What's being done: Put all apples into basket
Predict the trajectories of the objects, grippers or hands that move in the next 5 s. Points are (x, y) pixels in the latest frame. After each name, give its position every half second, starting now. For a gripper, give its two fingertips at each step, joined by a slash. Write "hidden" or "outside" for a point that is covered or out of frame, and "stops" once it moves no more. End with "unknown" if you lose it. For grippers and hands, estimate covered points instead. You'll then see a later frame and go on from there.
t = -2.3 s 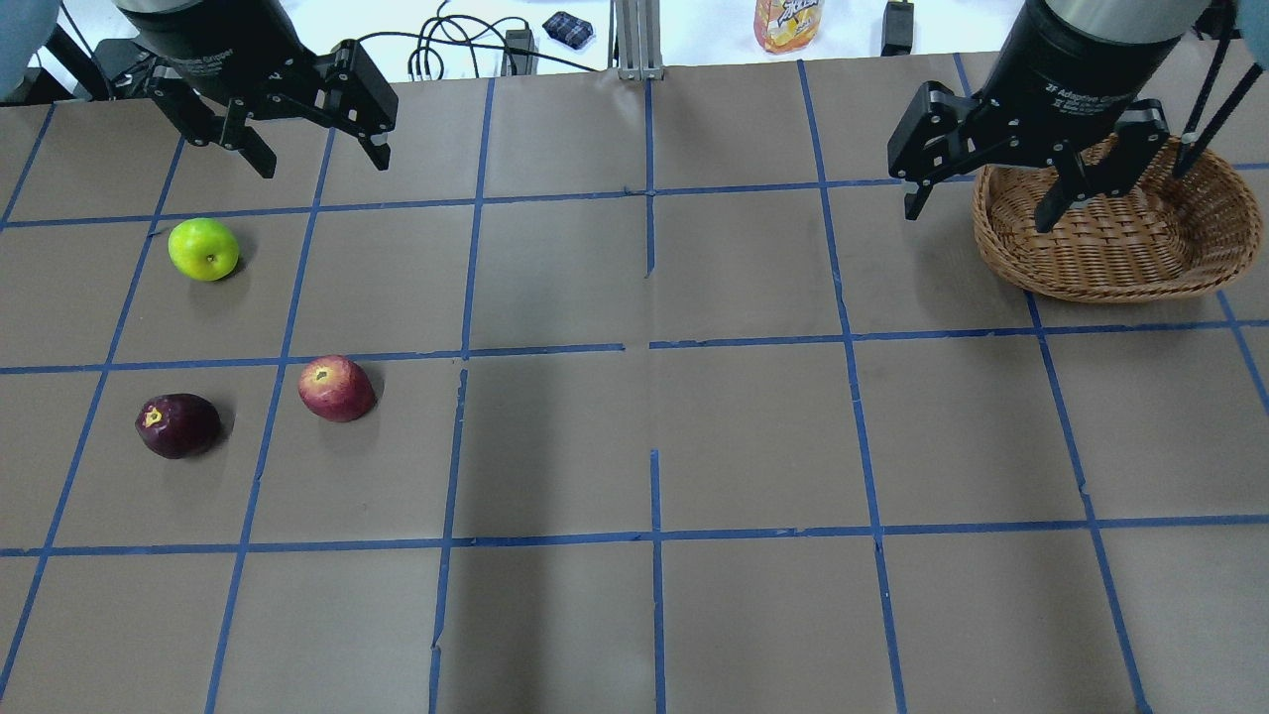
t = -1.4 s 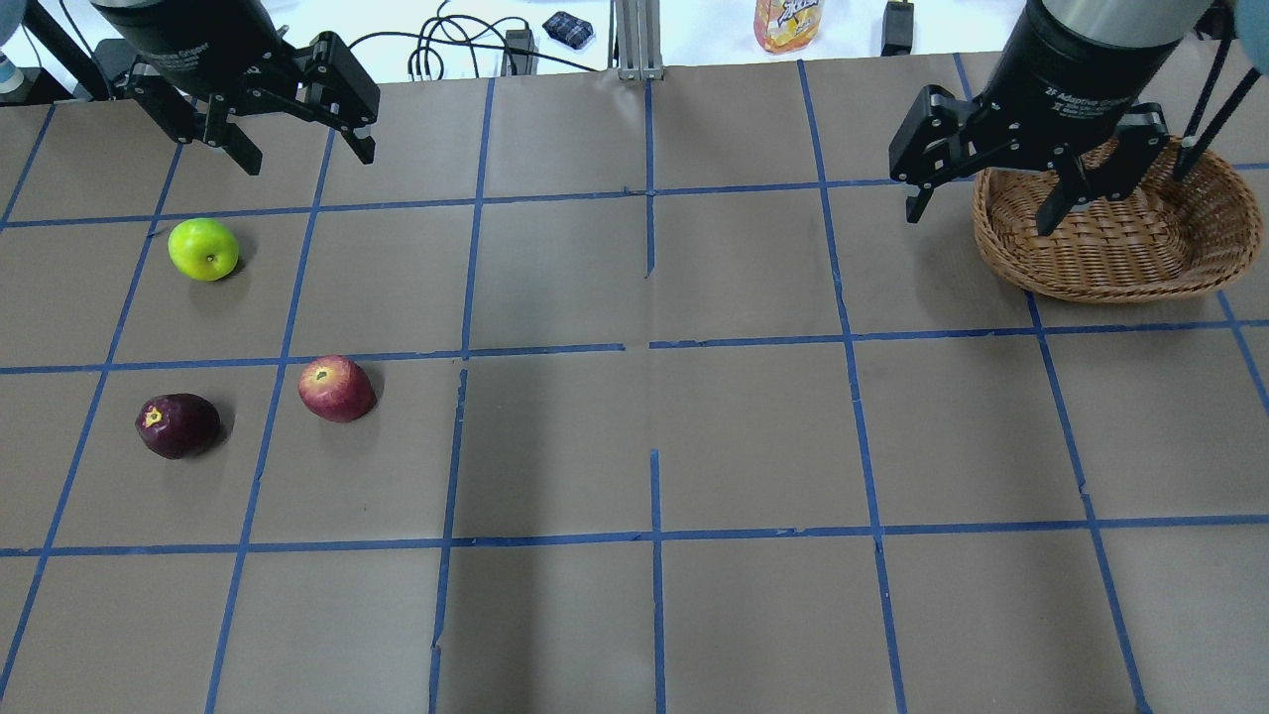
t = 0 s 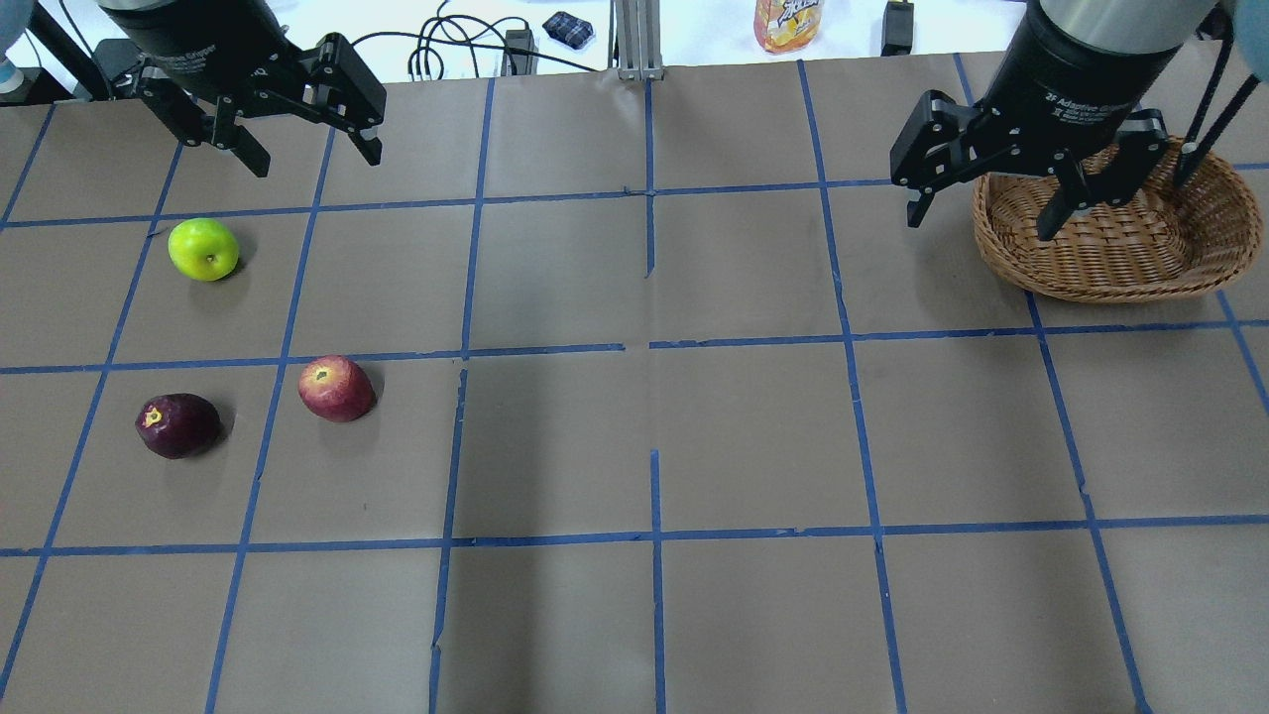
red apple: (335, 389) (335, 389) (335, 389) (335, 389) (335, 389) (335, 389) (335, 389) (333, 389) (330, 389) (329, 384) (372, 343)
robot's left gripper: (272, 169)/(375, 157) (275, 174)/(377, 163) (276, 194)/(378, 184) (268, 244)/(362, 241) (222, 308)/(296, 304) (249, 337)/(317, 334) (292, 353)/(354, 350) (297, 377)/(360, 376) (294, 390)/(358, 388) (303, 390)/(356, 387) (333, 344)/(388, 340)

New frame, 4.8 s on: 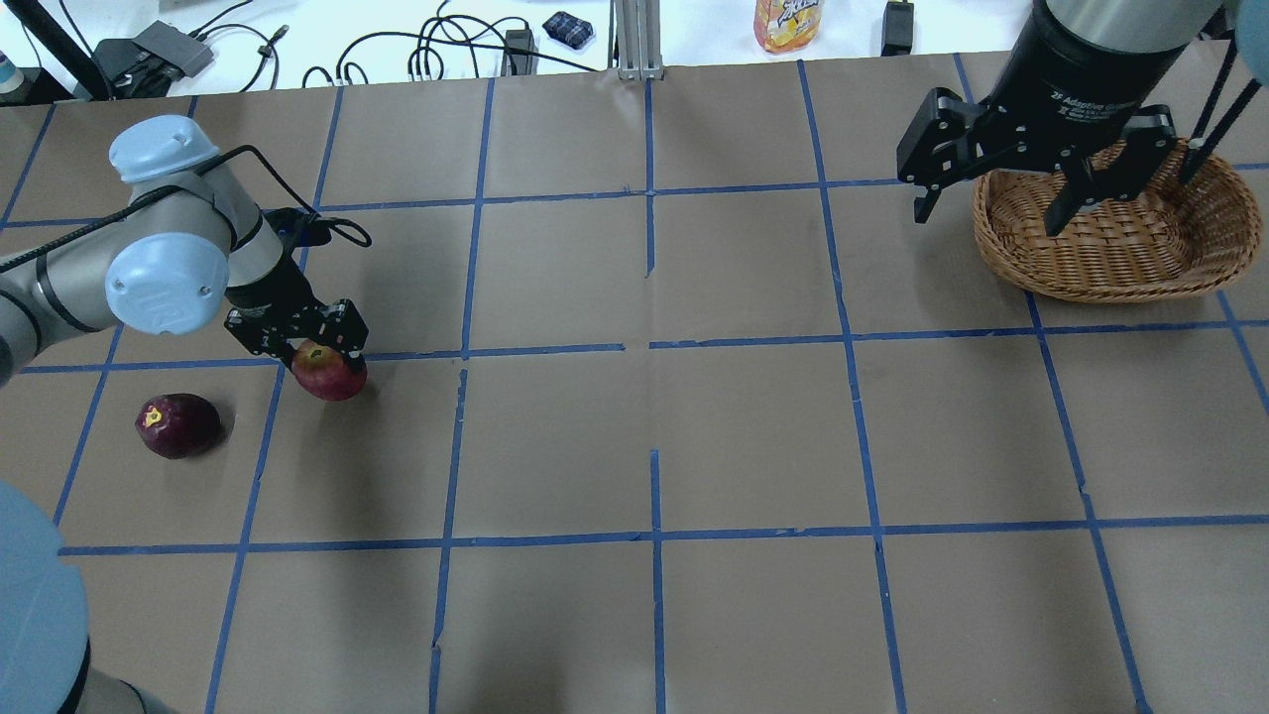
red apple: (329, 369) (451, 306) (589, 279) (636, 301) (644, 316) stops
robot's left gripper: (305, 369)/(359, 367) (429, 307)/(483, 293) (563, 287)/(616, 268) (612, 306)/(667, 296) (618, 317)/(673, 310) (598, 304)/(668, 295) (470, 235)/(546, 227) (334, 210)/(412, 204) (167, 239)/(238, 236) (115, 337)/(177, 334) (137, 399)/(196, 396)
robot's right gripper: (923, 214)/(1042, 226) (924, 210)/(1043, 222) (921, 211)/(1040, 223) (925, 209)/(1043, 221) (920, 223)/(1035, 235) (892, 266)/(996, 277) (878, 261)/(979, 275) (782, 248)/(871, 271) (676, 266)/(752, 288) (616, 263)/(684, 286) (611, 288)/(676, 309)

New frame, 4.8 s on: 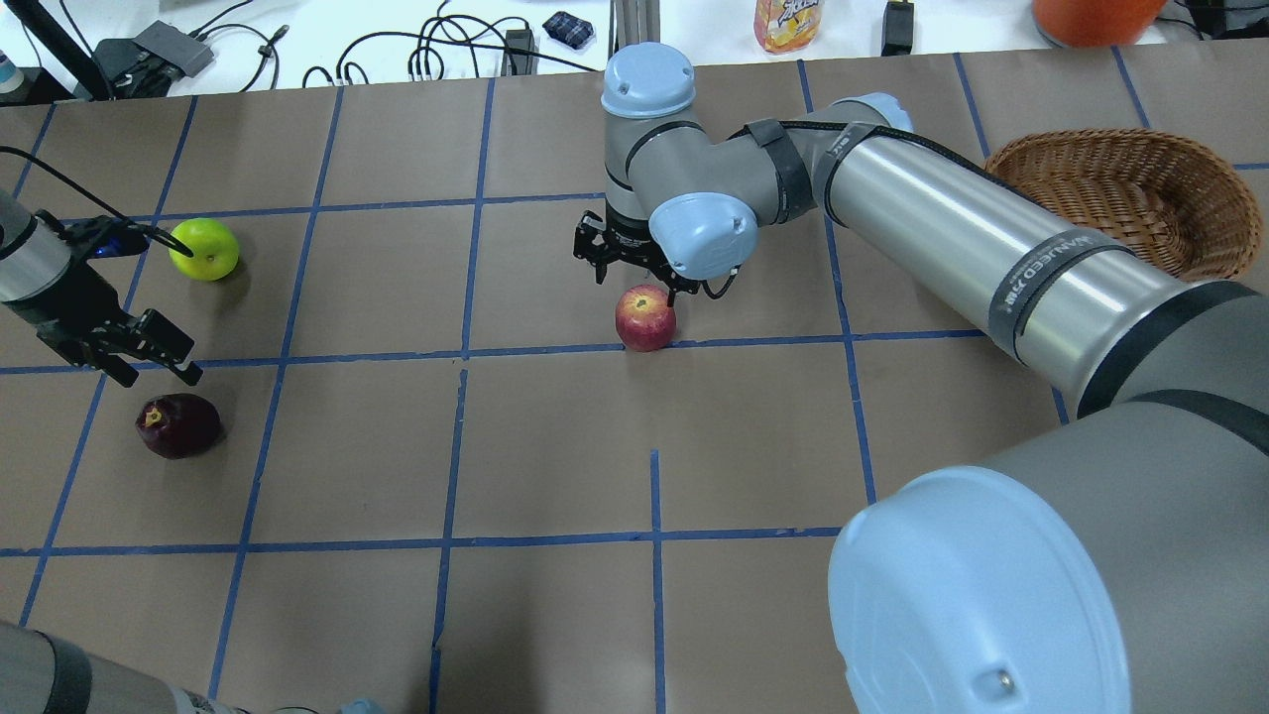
red apple: (644, 317) (644, 317) (644, 319) (662, 281) (760, 237) (962, 196) (1122, 171) (1123, 195) (1114, 207) stops
dark purple apple: (178, 424) (178, 424) (182, 426) (189, 387) (261, 346) (418, 317) (556, 295) (609, 306) (635, 317) stops
robot's left gripper: (135, 380)/(195, 378) (142, 419)/(199, 415) (150, 428)/(205, 425) (140, 409)/(188, 411) (214, 330)/(264, 341) (392, 298)/(447, 295) (525, 300)/(581, 290) (586, 309)/(640, 296) (609, 323)/(663, 312) (550, 271)/(618, 254) (335, 223)/(401, 214)
robot's right gripper: (607, 279)/(672, 300) (615, 299)/(680, 318) (613, 314)/(677, 332) (615, 309)/(668, 323) (738, 190)/(801, 209) (1009, 138)/(1081, 150) (1092, 168)/(1159, 178) (1099, 195)/(1163, 203) (1082, 214)/(1144, 223) (1073, 202)/(1152, 213) (891, 164)/(974, 183)

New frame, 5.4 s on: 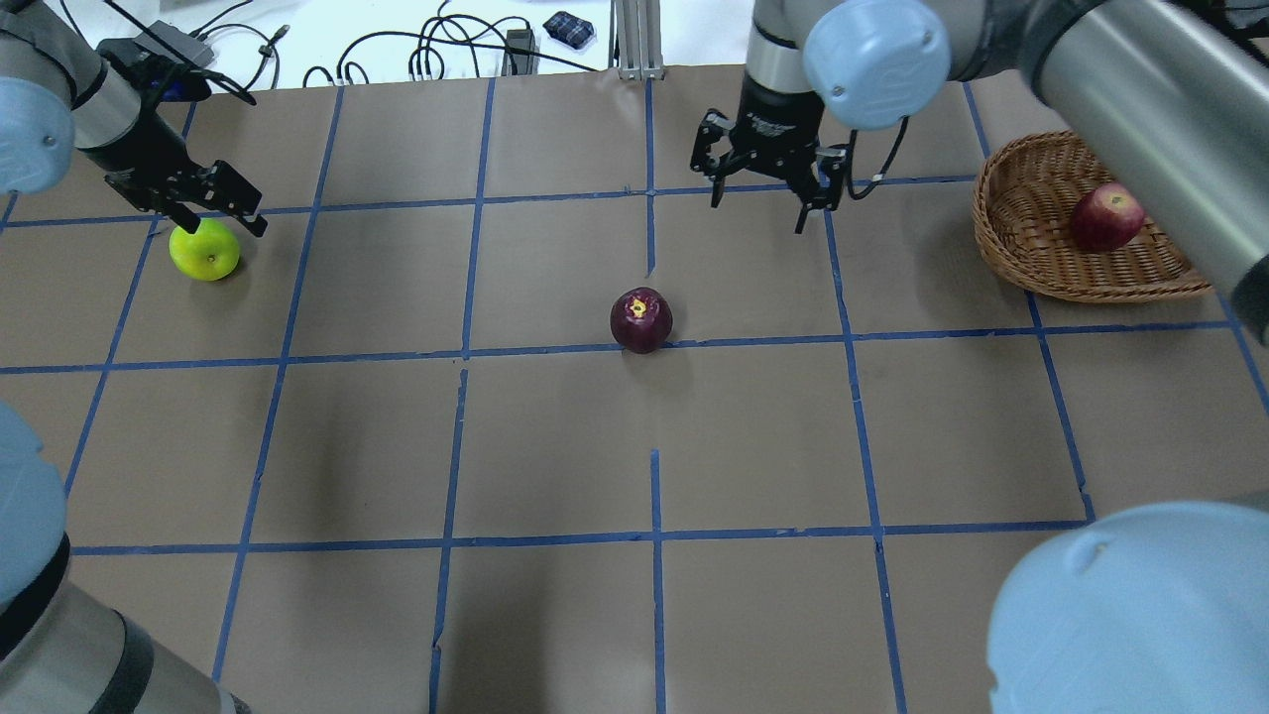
dark purple apple: (640, 319) (640, 319) (640, 319) (640, 319) (637, 312) (701, 248) (896, 175) (1131, 153) (1209, 175) (1209, 196) (1197, 205)
green apple: (202, 248) (202, 248) (202, 248) (202, 248) (202, 248) (199, 238) (255, 214) (407, 203) (556, 247) (630, 292) (650, 309)
robot's left gripper: (200, 228)/(262, 230) (155, 223)/(213, 238) (139, 225)/(187, 250) (156, 227)/(195, 257) (176, 230)/(211, 260) (188, 227)/(218, 253) (220, 197)/(254, 216) (385, 189)/(436, 196) (547, 249)/(606, 246) (603, 290)/(659, 283) (600, 272)/(669, 261)
robot's right gripper: (718, 206)/(795, 230) (631, 269)/(701, 293) (616, 283)/(681, 307) (608, 297)/(671, 322) (612, 304)/(666, 325) (642, 242)/(697, 267) (862, 143)/(927, 169) (1113, 142)/(1186, 152) (1191, 173)/(1260, 171) (1179, 193)/(1243, 191) (1183, 188)/(1261, 187)

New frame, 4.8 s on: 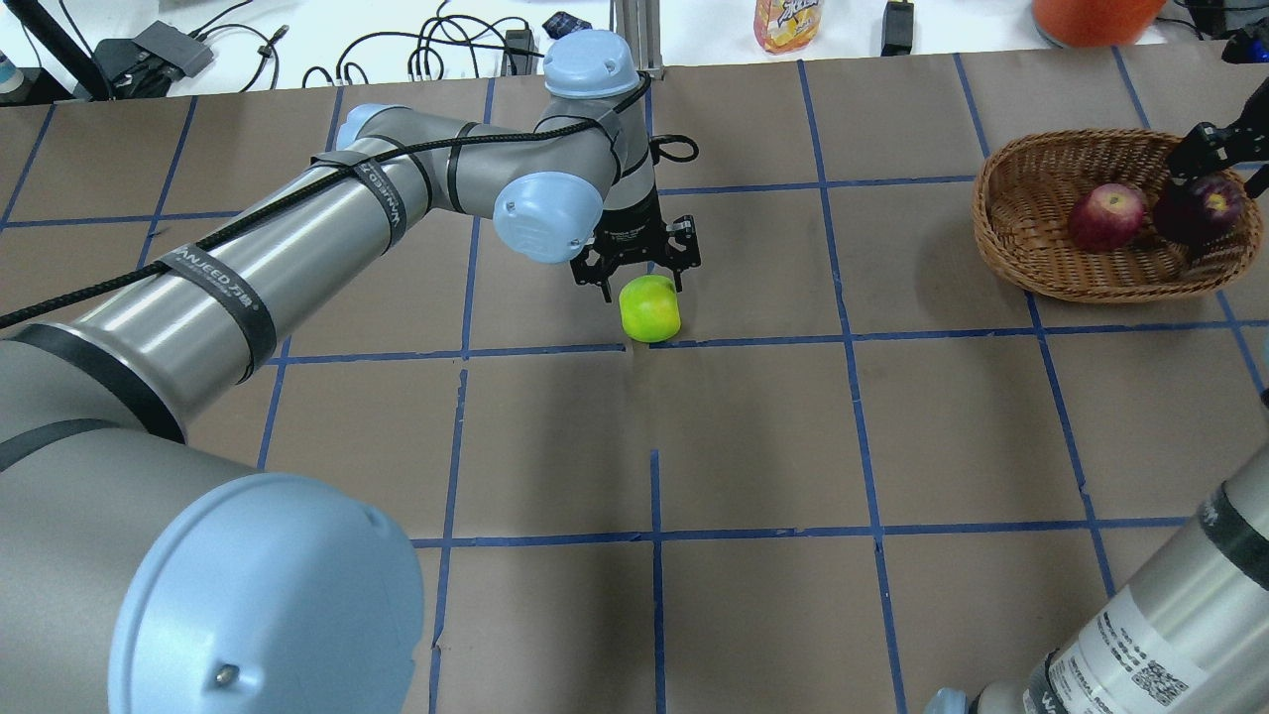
green apple: (650, 309) (650, 309) (650, 309) (650, 309) (650, 309) (648, 311) (641, 318) (634, 324) (721, 259) (822, 197) (910, 198)
robot's left gripper: (613, 294)/(672, 285) (520, 197)/(599, 186) (321, 174)/(415, 170) (270, 199)/(373, 200) (277, 199)/(379, 198) (273, 191)/(376, 190) (275, 187)/(378, 186) (282, 230)/(387, 228) (284, 246)/(387, 245) (294, 246)/(395, 245) (295, 246)/(396, 246)
robot's right gripper: (1178, 193)/(1247, 191) (1196, 169)/outside (995, 137)/(1084, 159) (752, 163)/(824, 190) (665, 199)/(731, 225) (631, 253)/(696, 274) (613, 291)/(677, 309) (607, 316)/(667, 332) (635, 275)/(692, 290) (813, 180)/(876, 197) (983, 171)/(1051, 180)

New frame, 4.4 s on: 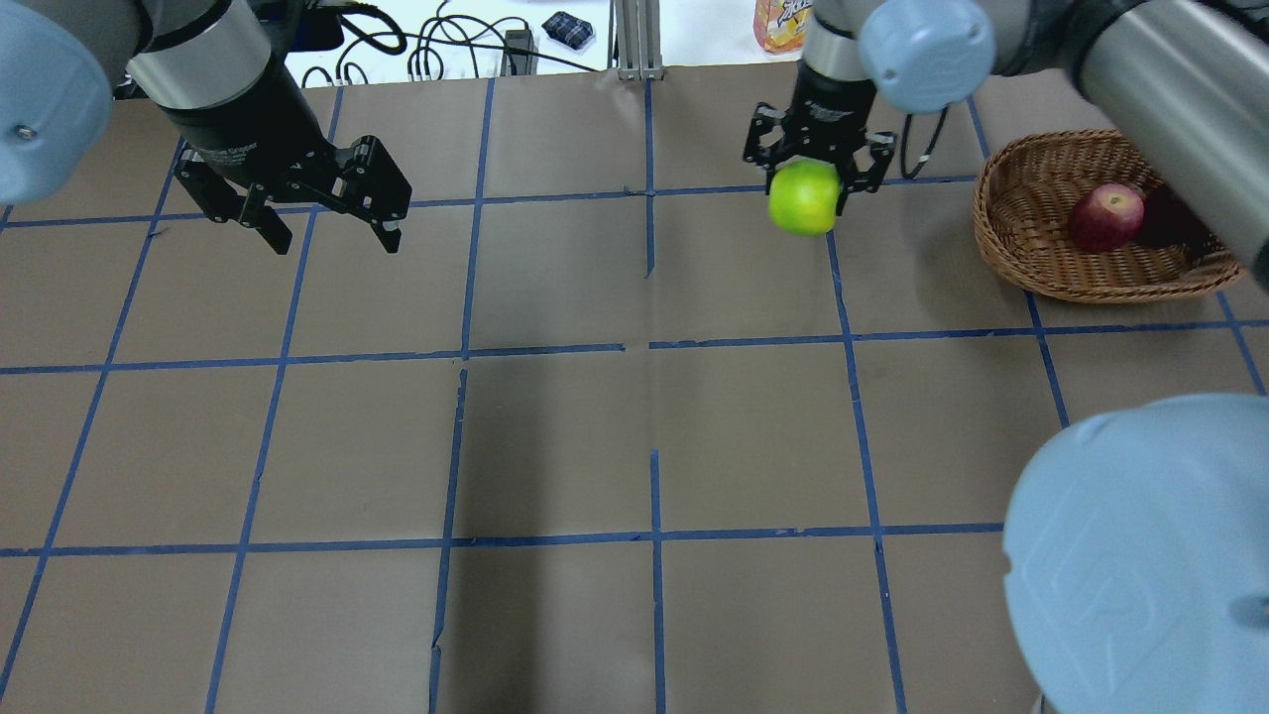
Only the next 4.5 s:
green apple: (805, 196) (893, 198) (981, 199) (1068, 200) (1067, 206) (1046, 235) stops
robot's left gripper: (293, 247)/(394, 245) (294, 245)/(395, 245) (293, 252)/(394, 252) (291, 250)/(393, 249) (283, 244)/(386, 243) (279, 240)/(384, 237) (267, 238)/(375, 235) (264, 247)/(373, 242) (263, 243)/(371, 236) (263, 238)/(372, 231)
robot's right gripper: (771, 195)/(834, 211) (961, 167)/(1028, 178) (1022, 188)/(1088, 196) (1031, 201)/(1096, 206) (1033, 197)/(1099, 200) (1052, 165)/(1141, 169) (994, 154)/(1102, 165) (885, 195)/(995, 202) (875, 263)/(983, 269) (881, 244)/(988, 249)

